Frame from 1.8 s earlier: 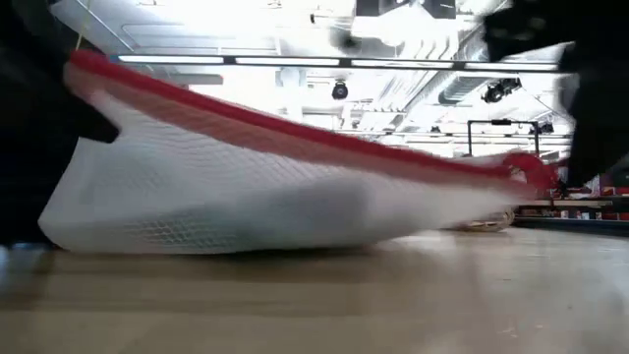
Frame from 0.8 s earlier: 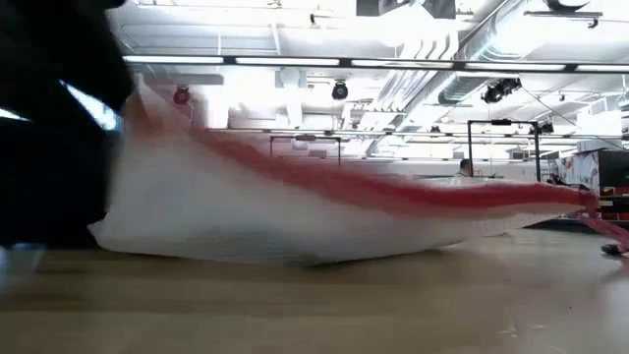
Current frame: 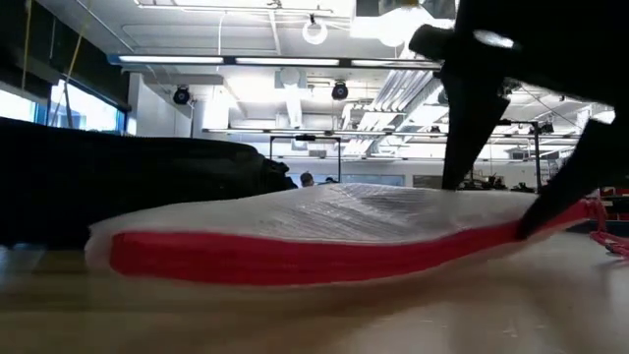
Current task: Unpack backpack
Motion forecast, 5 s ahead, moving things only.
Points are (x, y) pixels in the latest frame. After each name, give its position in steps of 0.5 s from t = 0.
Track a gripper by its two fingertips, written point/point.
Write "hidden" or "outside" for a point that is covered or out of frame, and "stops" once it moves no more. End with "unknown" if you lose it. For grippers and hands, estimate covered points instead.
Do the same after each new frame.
white mesh pouch with red zipper: (339, 231) (314, 224) (288, 224) (262, 224) (243, 210) (256, 141) (330, 71) (366, 17) (399, 6) (355, 10) (355, 28)
black backpack: (123, 183) (123, 183) (123, 183) (123, 183) (123, 183) (123, 183) (123, 183) (134, 173) (173, 139) (162, 160) (194, 163)
left gripper: outside outside outside outside outside outside outside (66, 129)/(44, 135) (139, 42)/(129, 51) (104, 66)/(94, 73) (113, 69)/(103, 77)
right gripper: (447, 194)/(519, 237) (421, 210)/(466, 261) (415, 194)/(476, 245) (409, 177)/(486, 230) (403, 153)/(483, 202) (397, 103)/(424, 122) outside outside outside outside outside

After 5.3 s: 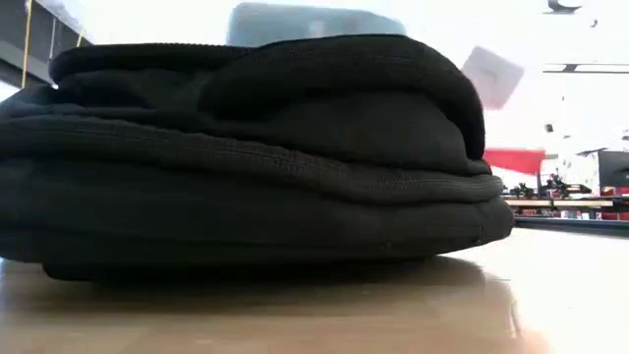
white mesh pouch with red zipper: (364, 54) (359, 71) (354, 71) (334, 84) (313, 77) (292, 70) (270, 64) (340, 50) hidden (604, 34) (610, 21)
black backpack: (241, 163) (241, 165) (241, 165) (270, 183) (280, 174) (290, 165) (300, 155) (293, 151) (299, 139) (314, 133) (325, 133)
left gripper: outside (96, 23)/(86, 20) outside outside outside outside outside (211, 49)/(197, 54) outside outside outside
right gripper: outside (415, 10)/(423, 15) (440, 0)/(446, 2) (421, 6)/(432, 12) (404, 15)/(417, 19) (388, 25)/(401, 27) (371, 34)/(385, 34) (394, 70)/(408, 73) outside outside outside

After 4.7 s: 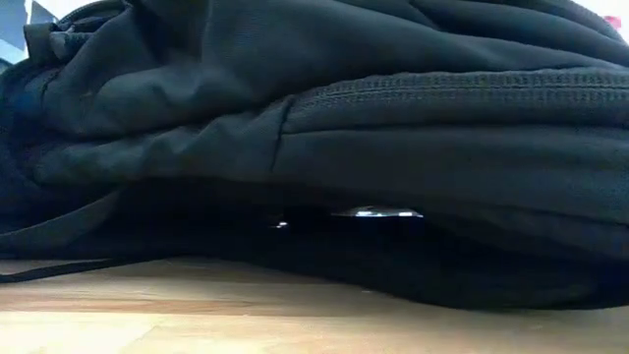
white mesh pouch with red zipper: (604, 34) (614, 12) hidden hidden hidden hidden hidden hidden hidden hidden hidden
black backpack: (319, 133) (329, 133) (354, 136) (351, 136) (352, 134) (364, 126) (364, 118) (363, 118) (360, 118) (359, 120) (359, 124)

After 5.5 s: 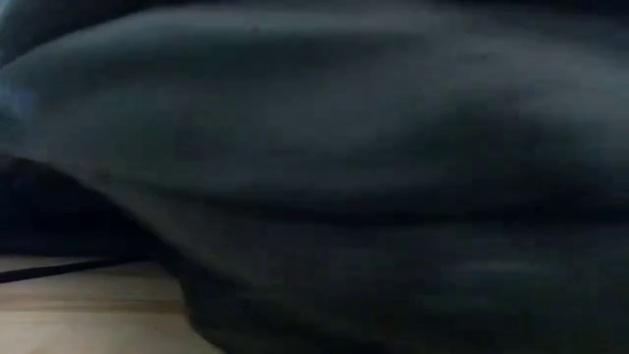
black backpack: (359, 128) (349, 133) (329, 136) (319, 143) (319, 146) stops

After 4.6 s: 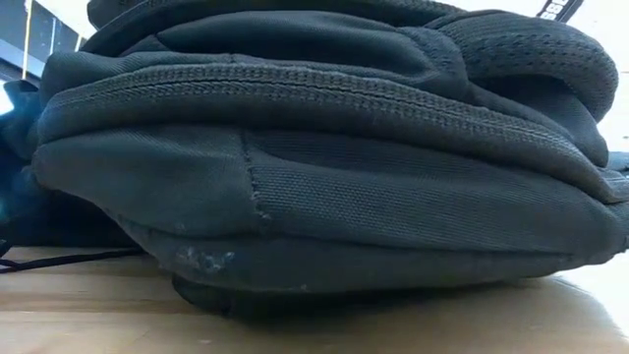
white mesh pouch with red zipper: hidden hidden hidden (346, 34) (336, 46) hidden hidden hidden hidden hidden hidden
black backpack: (318, 149) (318, 149) (318, 149) (291, 153) (257, 155) (231, 149) (226, 144) (226, 140) (223, 140) stops
coiled white cable: hidden hidden hidden hidden (506, 216) (506, 216) (506, 216) (509, 217) (542, 218) (582, 218) (580, 218)
right gripper: outside outside outside (329, 39)/(344, 41) (286, 31)/(301, 32) (271, 69)/(294, 73) outside outside (427, 157)/(471, 157) (508, 175)/(535, 177) (565, 174)/(577, 180)

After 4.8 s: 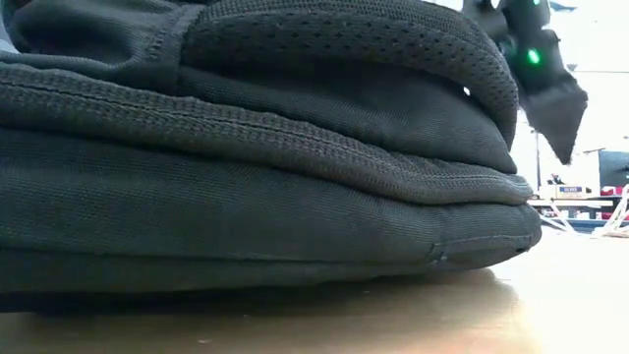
black backpack: (218, 140) (218, 140) (218, 140) (214, 142) (214, 142) (214, 142) (214, 142) (219, 135) (231, 118) (227, 114) (223, 110)
coiled white cable: (582, 218) (578, 217) (572, 214) (545, 212) hidden hidden hidden hidden hidden hidden hidden
right gripper: (555, 157)/(567, 164) (580, 200)/(592, 204) (601, 234)/(611, 237) (499, 192)/(509, 194) (428, 108)/(437, 110) (418, 106)/(432, 109) (409, 104)/(426, 107) (403, 103)/(423, 106) outside outside outside

